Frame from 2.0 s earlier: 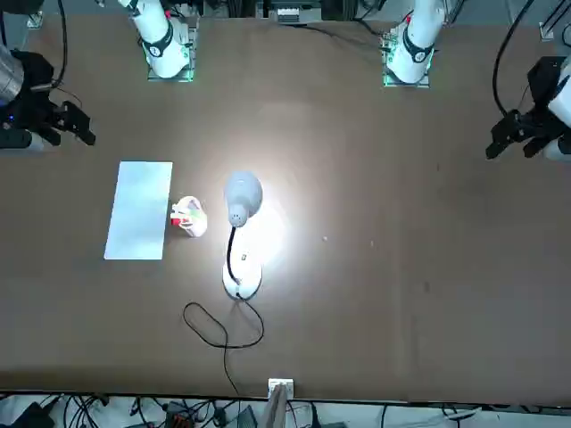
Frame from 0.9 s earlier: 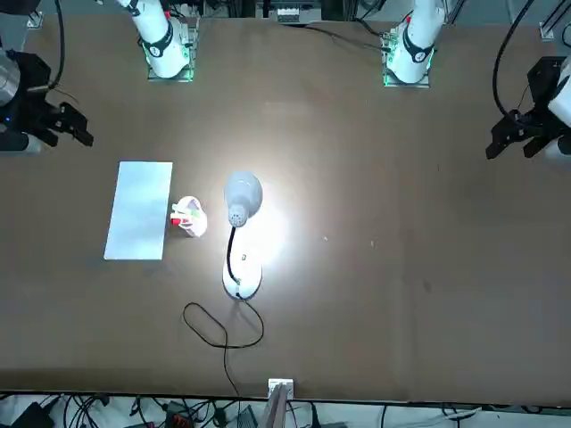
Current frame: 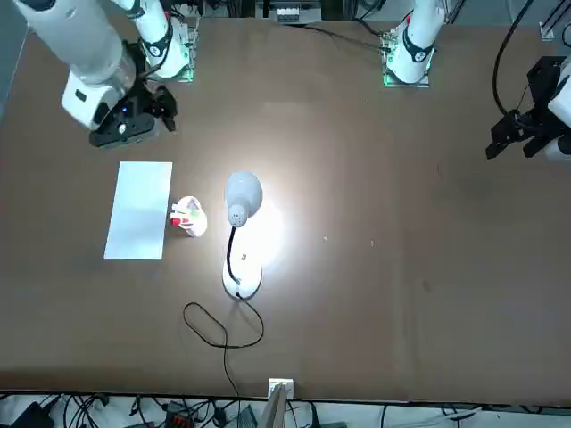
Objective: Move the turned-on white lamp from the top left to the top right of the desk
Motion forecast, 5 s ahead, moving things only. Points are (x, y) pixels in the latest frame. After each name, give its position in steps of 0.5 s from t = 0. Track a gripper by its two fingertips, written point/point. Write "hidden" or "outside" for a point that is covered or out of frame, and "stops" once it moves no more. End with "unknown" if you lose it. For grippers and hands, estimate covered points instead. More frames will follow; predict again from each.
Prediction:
left gripper: (172, 130)/(137, 136) (232, 132)/(199, 138) (243, 153)/(211, 153) (247, 176)/(216, 172) (248, 196)/(217, 191) (250, 207)/(219, 202) (251, 213)/(220, 209) (252, 219)/(221, 217) (250, 223)/(222, 220) (249, 227)/(222, 224) (235, 239)/(208, 234)

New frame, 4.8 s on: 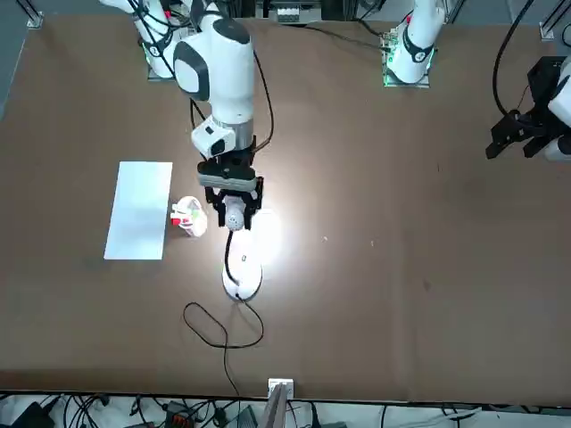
white gooseneck desk lamp: (241, 236) (227, 240) (183, 267) (128, 284) (56, 279) (14, 262) (20, 267) (33, 252) (43, 241) (46, 241) (53, 244)
left gripper: (248, 229)/(222, 226) (221, 250)/(194, 242) (166, 280)/(139, 265) (96, 303)/(71, 280) (13, 308)/(0, 284) outside outside outside (2, 256)/(0, 234) (5, 256)/(0, 234) (9, 257)/(1, 231)

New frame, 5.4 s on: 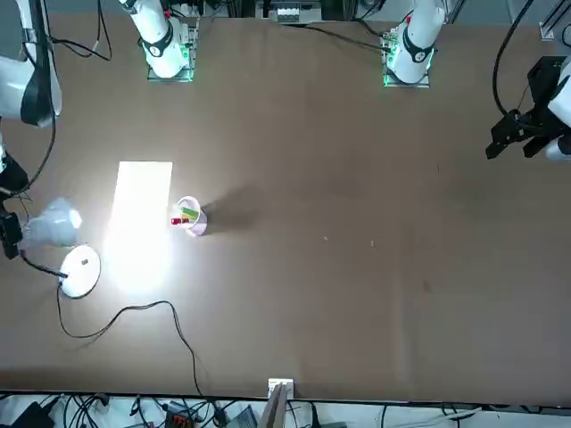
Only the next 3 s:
left gripper: (13, 258)/(2, 228) (1, 240)/(0, 214) (2, 207)/(0, 196) (32, 180)/(7, 172) (58, 165)/(26, 158) (81, 154)/(48, 146) (98, 145)/(65, 138)

